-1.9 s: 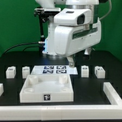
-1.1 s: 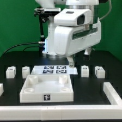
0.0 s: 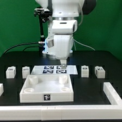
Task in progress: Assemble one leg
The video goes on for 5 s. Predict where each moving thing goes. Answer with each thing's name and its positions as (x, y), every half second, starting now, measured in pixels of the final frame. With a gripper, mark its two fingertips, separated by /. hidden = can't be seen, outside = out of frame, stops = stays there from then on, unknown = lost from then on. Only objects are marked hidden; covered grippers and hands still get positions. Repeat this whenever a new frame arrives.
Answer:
white square tabletop: (48, 89) (48, 89) (48, 89) (48, 89) (51, 89) (58, 90) (66, 91) (76, 94) (82, 95) stops
gripper: (63, 67)/(65, 62) (60, 68)/(62, 63) (52, 77)/(51, 71) (52, 82)/(52, 75) (52, 79)/(52, 78) (52, 79)/(52, 78) (69, 82)/(69, 81) (81, 85)/(80, 85) (82, 86)/(81, 84) (82, 89)/(80, 82) (83, 76)/(83, 70)

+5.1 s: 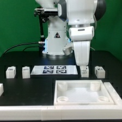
white table leg with markers: (100, 72) (100, 72) (100, 72) (100, 72) (100, 72) (100, 72) (100, 72) (100, 72) (101, 71) (100, 65) (101, 51)
gripper: (84, 73)/(84, 68) (82, 73)/(86, 68) (85, 71)/(100, 68) (95, 70)/(112, 67) (96, 70)/(112, 68) (98, 70)/(114, 67) (94, 73)/(109, 71) (95, 74)/(108, 72) (98, 74)/(105, 73) (97, 65)/(104, 64) (98, 47)/(106, 46)

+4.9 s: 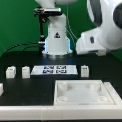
white table leg with markers: (100, 51) (102, 52) (103, 53) (103, 54) (100, 58) (100, 61) (98, 66) (98, 74) (102, 81) (103, 86) (101, 88)
gripper: (97, 51)/(105, 50) (100, 50)/(108, 49) (98, 51)/(107, 50) (100, 50)/(108, 49) (96, 52)/(105, 50) (95, 56)/(105, 55) (92, 58)/(102, 57) (93, 66)/(104, 65) (97, 75)/(107, 73) (97, 79)/(108, 77) (95, 82)/(106, 80)

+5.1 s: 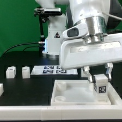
gripper: (94, 82)/(105, 81) (89, 83)/(110, 80) (86, 79)/(109, 75) (87, 77)/(109, 73) (86, 75)/(108, 70) (87, 79)/(110, 74) (87, 82)/(110, 77) (94, 81)/(104, 79) (97, 80)/(107, 80) (101, 79)/(109, 82) (98, 78)/(115, 83)

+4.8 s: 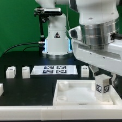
white square tabletop: (82, 96) (82, 96) (82, 96) (82, 96) (83, 96) stops
white table leg with markers: (103, 89) (103, 89) (103, 89) (104, 89) (105, 89) (105, 90) stops
gripper: (100, 78)/(111, 83) (92, 81)/(116, 81) (94, 86)/(115, 79) (98, 85)/(110, 80) (99, 84)/(109, 81) (100, 83)/(112, 83) (100, 82)/(108, 85) (100, 82)/(107, 86) (95, 82)/(116, 86) (96, 83)/(121, 82) (95, 85)/(117, 81)

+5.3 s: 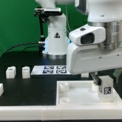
gripper: (101, 84)/(111, 82) (101, 84)/(112, 84) (101, 83)/(110, 85) (102, 82)/(109, 86) (95, 81)/(117, 87) (95, 86)/(119, 85) (96, 89)/(117, 84) (102, 87)/(111, 85) (102, 85)/(113, 87) (104, 85)/(112, 89) (101, 83)/(115, 90)

